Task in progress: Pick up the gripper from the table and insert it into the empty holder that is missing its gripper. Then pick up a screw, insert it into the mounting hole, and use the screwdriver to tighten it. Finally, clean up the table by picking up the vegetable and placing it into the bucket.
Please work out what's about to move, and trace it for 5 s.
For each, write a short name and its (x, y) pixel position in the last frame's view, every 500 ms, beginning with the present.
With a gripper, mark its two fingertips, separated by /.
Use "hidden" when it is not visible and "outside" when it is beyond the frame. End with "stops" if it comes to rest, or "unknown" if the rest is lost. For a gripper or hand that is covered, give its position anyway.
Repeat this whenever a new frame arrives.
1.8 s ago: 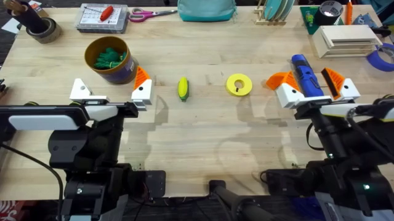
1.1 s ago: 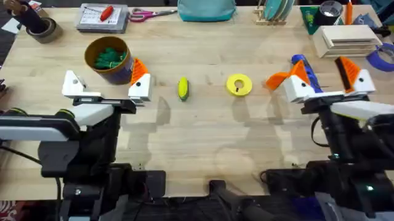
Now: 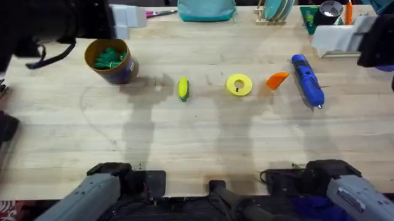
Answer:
robot's left gripper: (94, 14)/(135, 15) (109, 43)/(144, 43) (119, 45)/(153, 46) (162, 64)/(194, 65) (169, 84)/(196, 84) (178, 88)/(189, 88) (183, 88)/(183, 88) (182, 60)/(182, 60) (174, 42)/(174, 42) (156, 42)/(192, 43) (159, 32)/(195, 37)
robot's right gripper: (316, 34)/(359, 33) (301, 55)/(339, 57) stops

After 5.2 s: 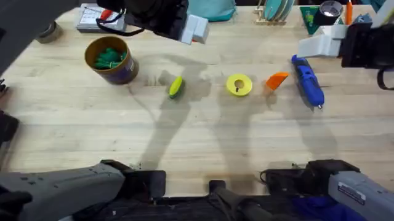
robot's left gripper: (159, 27)/(195, 36) (138, 21)/(175, 28) outside outside (103, 17)/(145, 23) (111, 39)/(151, 48) (118, 54)/(156, 64) (145, 68)/(176, 84) (171, 85)/(194, 109) (179, 91)/(199, 119) (186, 98)/(202, 131)

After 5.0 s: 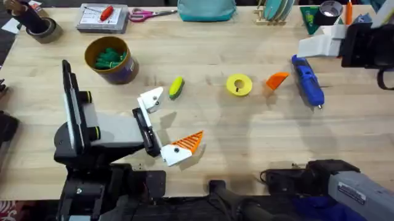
robot's right gripper: (299, 53)/(336, 55) (299, 53)/(336, 55) (299, 53)/(336, 55) (299, 53)/(336, 55) (300, 50)/(338, 50) (290, 57)/(325, 49) (277, 71)/(306, 57) (269, 84)/(292, 72) (271, 84)/(287, 77) (279, 79)/(279, 79) (282, 76)/(282, 76)

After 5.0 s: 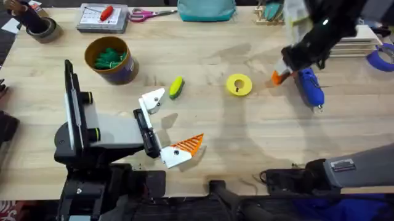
orange ribbed gripper finger: (281, 76) (281, 41) (243, 25) (223, 35) (223, 53) (216, 66) (199, 83) (198, 88) (193, 94) (186, 100) (181, 103)
robot's right gripper: (282, 76)/(282, 76) (281, 42)/(281, 42) (247, 26)/(247, 26) (229, 38)/(229, 38) (229, 55)/(229, 55) (221, 67)/(221, 67) (205, 82)/(205, 82) (204, 86)/(204, 86) (197, 93)/(197, 93) (190, 99)/(190, 99) (186, 104)/(186, 104)

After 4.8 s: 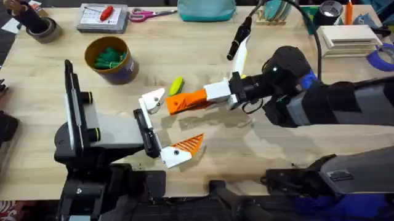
orange ribbed gripper finger: (182, 103) (179, 103) (177, 104) (176, 104) (175, 103) (173, 103) (171, 103) (169, 102) (167, 101) stops
robot's right gripper: (187, 103)/(187, 103) (183, 105)/(183, 105) (182, 103)/(182, 103) (181, 103)/(181, 103) (178, 104)/(178, 104) (177, 104)/(177, 104) (174, 104)/(174, 104) (172, 102)/(172, 102) (168, 100)/(168, 100) stops

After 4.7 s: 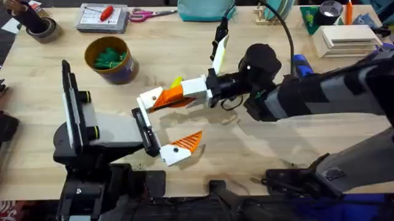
robot's right gripper: (166, 100)/(166, 100) (168, 99)/(168, 99) (167, 98)/(167, 98) (166, 98)/(166, 98) (166, 98)/(166, 98) (164, 98)/(164, 98) (159, 90)/(167, 103) (173, 84)/(178, 98) (178, 94)/(180, 105) (176, 98)/(176, 98) (176, 98)/(176, 98)

